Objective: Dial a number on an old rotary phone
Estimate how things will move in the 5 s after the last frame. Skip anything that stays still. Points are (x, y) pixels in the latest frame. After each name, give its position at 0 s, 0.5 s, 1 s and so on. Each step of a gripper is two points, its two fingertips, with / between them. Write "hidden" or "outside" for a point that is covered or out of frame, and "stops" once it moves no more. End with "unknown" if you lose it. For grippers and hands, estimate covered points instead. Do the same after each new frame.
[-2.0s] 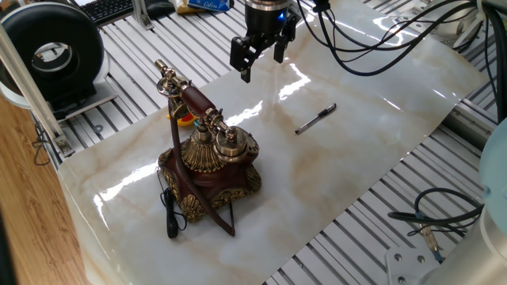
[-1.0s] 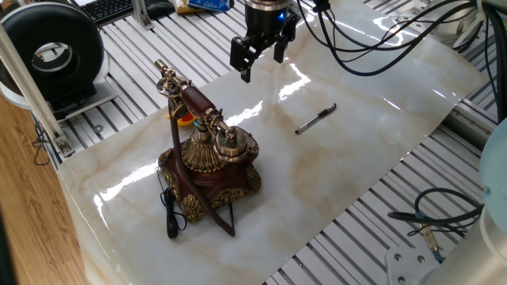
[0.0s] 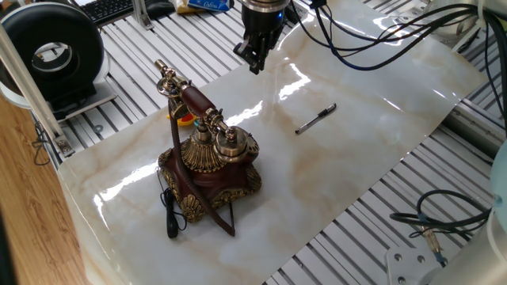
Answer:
gripper: (254, 70)/(254, 69) (254, 69)/(254, 69) (256, 69)/(256, 69) (237, 69)/(239, 67) (254, 77)/(259, 68) (259, 83)/(264, 72) (277, 83)/(278, 68) (269, 79)/(267, 61) (283, 82)/(277, 65) (285, 84)/(279, 67) (291, 85)/(284, 69)

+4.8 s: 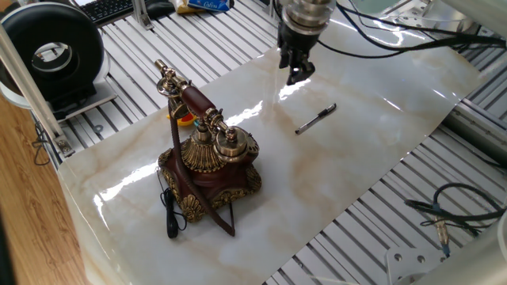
gripper: (289, 84)/(282, 67) (290, 86)/(283, 69) (282, 80)/(276, 65) (287, 75)/(282, 60) (295, 78)/(288, 62) (301, 82)/(293, 66) (318, 95)/(309, 79) (326, 99)/(315, 82) (326, 99)/(315, 82) (318, 102)/(308, 87) (317, 109)/(307, 94)

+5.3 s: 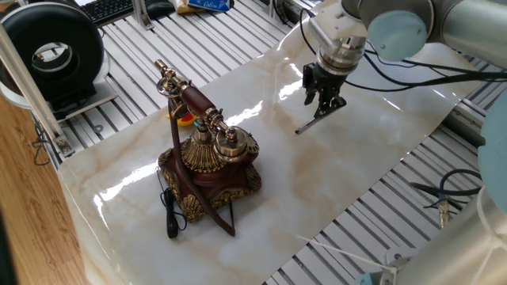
black and clear pen: (316, 119) (316, 119) (316, 119) (316, 119) (316, 119) (316, 119) (315, 118) (313, 114) (310, 109) (300, 105) (290, 105)
gripper: (316, 116)/(307, 103) (316, 119)/(307, 107) (320, 121)/(310, 109) (321, 119)/(312, 108) (325, 120)/(316, 110) (324, 122)/(315, 113) (321, 123)/(315, 116) (321, 118)/(320, 118) (315, 108)/(315, 107) (308, 102)/(308, 102) (295, 106)/(294, 105)

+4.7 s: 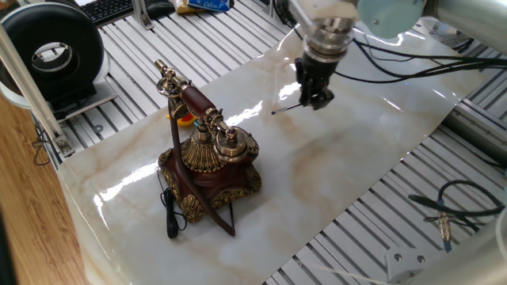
black and clear pen: (296, 105) (285, 105) (282, 106) (276, 105) (272, 107) (259, 111) (262, 115) stops
gripper: (303, 105)/(303, 104) (290, 105)/(290, 104) (290, 104)/(290, 104) (284, 103)/(284, 103) (280, 104)/(279, 103) (268, 108)/(267, 108) (266, 113)/(266, 112) (269, 118)/(269, 117) (268, 119)/(268, 119) (266, 120)/(266, 119) (268, 115)/(267, 115)

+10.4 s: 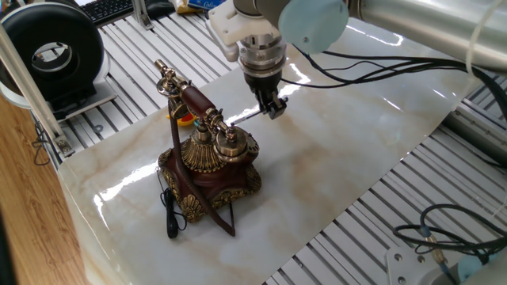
black and clear pen: (259, 112) (258, 112) (259, 112) (262, 113) (265, 117) (268, 121) (269, 123) (266, 122) (263, 118) (265, 119) (267, 120)
gripper: (264, 112)/(264, 111) (263, 111)/(263, 111) (264, 110)/(264, 110) (267, 113)/(267, 113) (270, 116)/(270, 116) (272, 121)/(271, 121) (272, 125)/(272, 125) (267, 121)/(267, 120) (266, 117)/(266, 117) (270, 117)/(270, 117) (271, 126)/(271, 126)

